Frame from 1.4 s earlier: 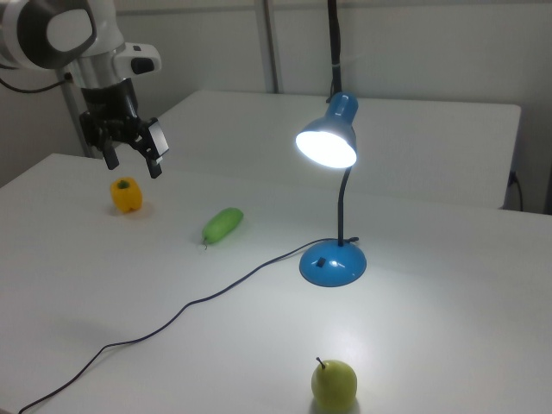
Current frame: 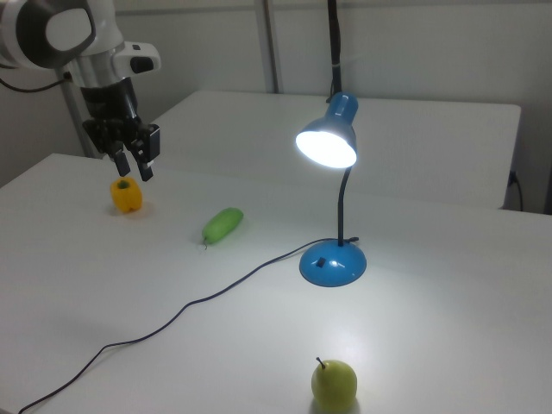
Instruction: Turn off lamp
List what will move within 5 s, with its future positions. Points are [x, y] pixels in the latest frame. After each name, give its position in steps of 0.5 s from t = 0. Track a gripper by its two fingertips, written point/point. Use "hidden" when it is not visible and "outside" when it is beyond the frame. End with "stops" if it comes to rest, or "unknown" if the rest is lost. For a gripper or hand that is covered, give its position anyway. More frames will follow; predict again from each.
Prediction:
gripper: [149, 178]/[128, 174] [140, 178]/[138, 177] [139, 175]/[139, 175] [147, 183]/[147, 183] [186, 213]/[186, 213] [229, 229]/[228, 228] [268, 235]/[267, 235] [299, 239]/[299, 239] [314, 250]/[314, 250] [323, 253]/[322, 253] [324, 257]/[323, 257]

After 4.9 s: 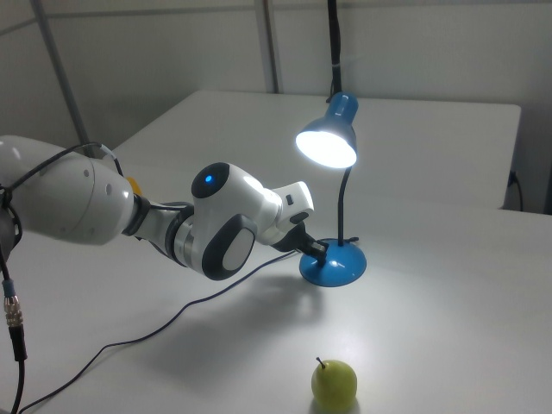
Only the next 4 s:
gripper: [323, 257]/[323, 257] [324, 259]/[324, 259] [324, 259]/[324, 259] [324, 260]/[323, 260] [322, 264]/[322, 264] [290, 266]/[288, 266] [247, 264]/[218, 254] [201, 220]/[165, 206] [159, 185]/[127, 171]

